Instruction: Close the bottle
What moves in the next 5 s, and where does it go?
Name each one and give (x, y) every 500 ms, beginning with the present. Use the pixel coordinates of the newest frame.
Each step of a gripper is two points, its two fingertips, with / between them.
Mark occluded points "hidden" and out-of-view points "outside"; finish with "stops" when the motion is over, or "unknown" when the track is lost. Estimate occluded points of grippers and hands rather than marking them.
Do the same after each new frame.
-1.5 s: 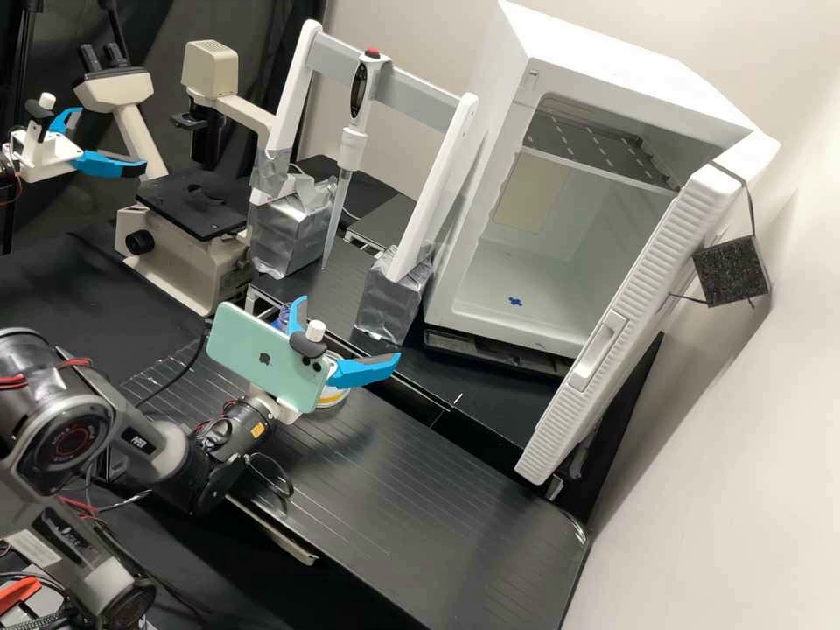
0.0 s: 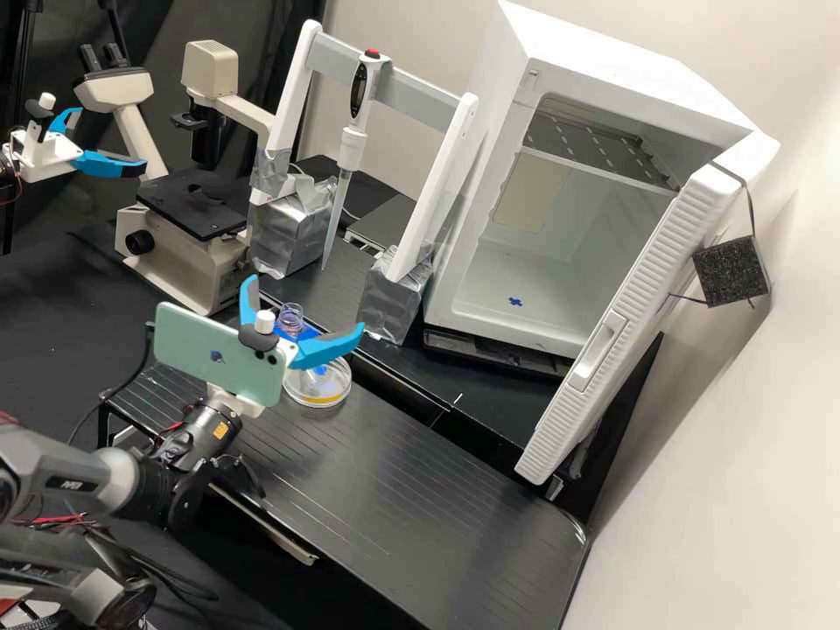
white bottle cap: hidden (253, 339) (253, 339) (254, 338) (255, 338) (256, 337) (259, 329) (262, 321) (265, 312) (280, 287) (291, 290)
robot's right gripper: (359, 332)/(249, 282) (293, 315)/(177, 285) (255, 317)/(228, 311) (263, 323)/(237, 317) (276, 328)/(250, 320) (279, 329)/(254, 321) (279, 325)/(254, 316) (275, 324)/(249, 315) (284, 304)/(258, 295) (301, 277)/(276, 268) (309, 281)/(285, 272)

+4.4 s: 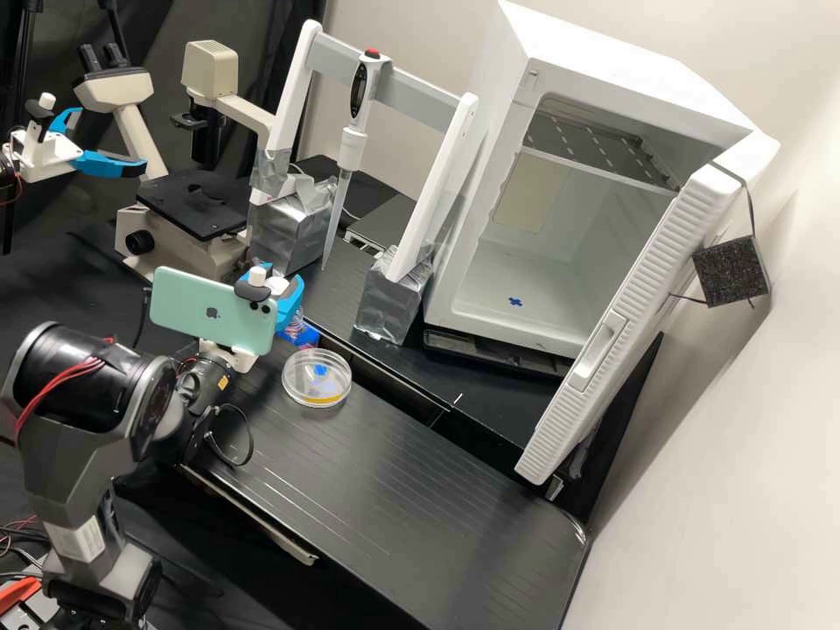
white bottle cap: (277, 287) (290, 287) (293, 298) (290, 301) (290, 302) (289, 304) (289, 306) (289, 307) (289, 307) hidden hidden
robot's right gripper: (297, 279)/(271, 270) (309, 277)/(285, 268) (312, 287)/(288, 278) (309, 293)/(285, 284) (342, 313)/(242, 276) (342, 314)/(242, 277) (344, 317)/(242, 279) (346, 314)/(239, 272) (370, 315)/(272, 269) (382, 325)/(289, 277) (389, 329)/(299, 282)

